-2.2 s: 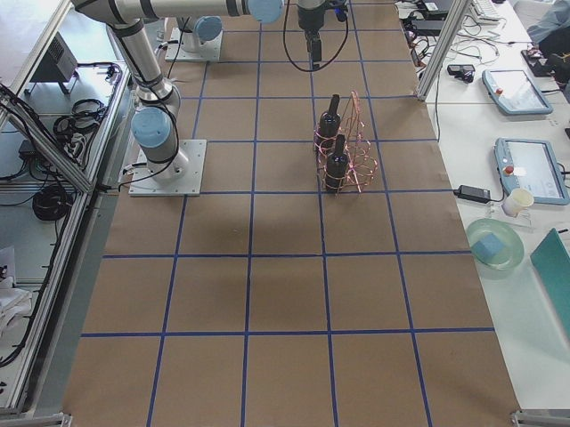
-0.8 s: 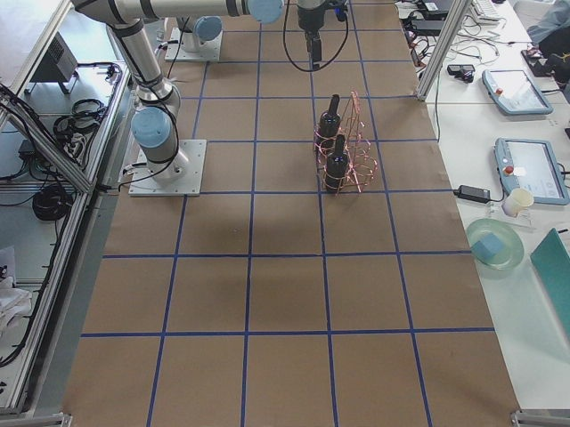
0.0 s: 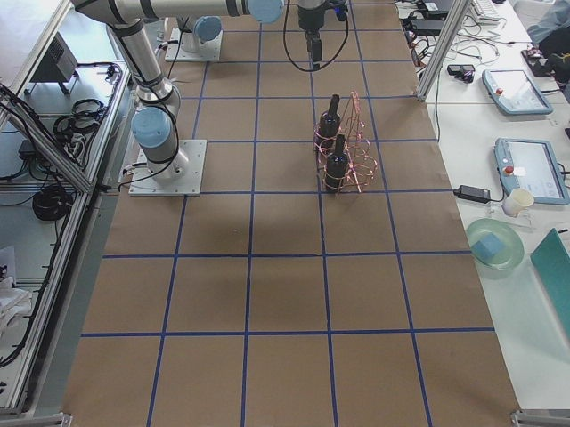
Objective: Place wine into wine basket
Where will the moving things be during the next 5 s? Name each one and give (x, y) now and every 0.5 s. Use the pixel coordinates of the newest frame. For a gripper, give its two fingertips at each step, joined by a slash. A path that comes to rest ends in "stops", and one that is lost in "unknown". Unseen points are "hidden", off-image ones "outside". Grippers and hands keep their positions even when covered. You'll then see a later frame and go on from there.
dark wine bottle: hidden hidden hidden (302, 32) (295, 35) (285, 40) (274, 45) (271, 46) stops
robot's left gripper: outside outside outside outside (285, 9)/(286, 13) (275, 17)/(276, 21) (272, 20)/(273, 24) (270, 21)/(271, 25) (270, 21)/(271, 26) (272, 14)/(275, 24) outside

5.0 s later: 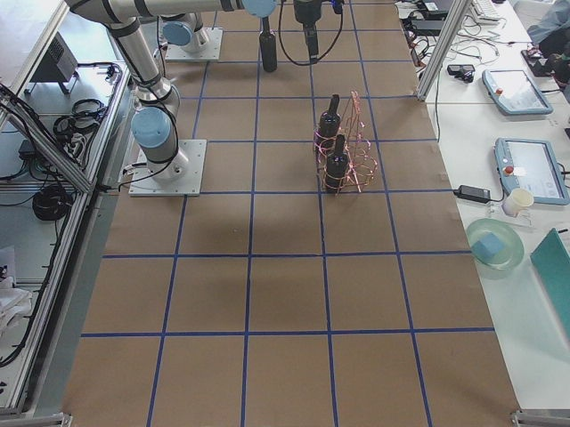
robot's right gripper: (308, 42)/(311, 59) (289, 17)/(287, 34) (271, 3)/(268, 18) outside/(264, 11) (266, 4)/(263, 18) (267, 11)/(264, 24) (269, 16)/(266, 28) (268, 18)/(266, 29) (268, 20)/(266, 30) stops

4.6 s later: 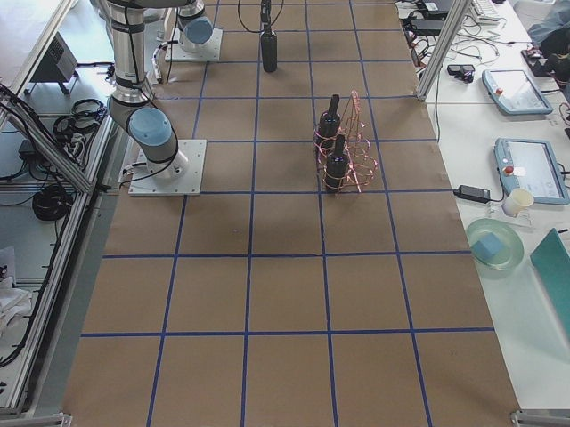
dark wine bottle: (269, 48) (276, 50) (282, 52) (288, 59) (291, 85) (303, 102) (323, 111) (338, 117) (342, 120) (340, 123) (339, 125)
robot's right gripper: (267, 23)/(266, 29) (267, 23)/(266, 28) (275, 18)/(273, 23) (290, 31)/(289, 36) (290, 51)/(290, 57) (300, 74)/(302, 81) (324, 83)/(326, 90) (340, 89)/(343, 96) (341, 93)/(345, 99) (340, 96)/(343, 103) (339, 98)/(342, 105)

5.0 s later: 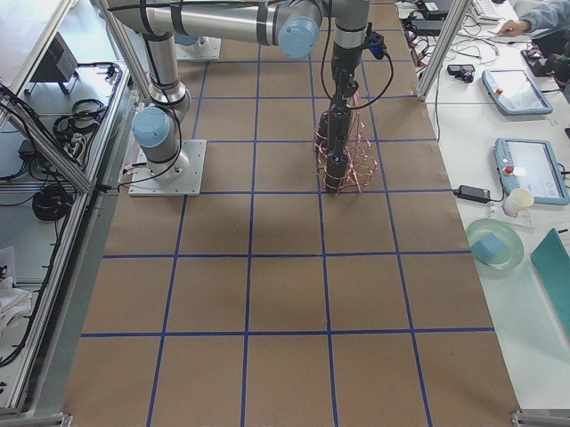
dark wine bottle: (338, 125) (338, 126) (338, 127) (338, 131) (337, 136) (336, 141) (335, 143) stops
robot's right gripper: (338, 98)/(342, 105) (338, 99)/(342, 106) (339, 99)/(343, 106) (338, 101)/(342, 108) (335, 108)/(339, 114) (336, 116)/(340, 122) (336, 120)/(340, 126) (335, 119)/(339, 126) (335, 105)/(346, 123) (322, 68)/(329, 87) (307, 43)/(308, 60)

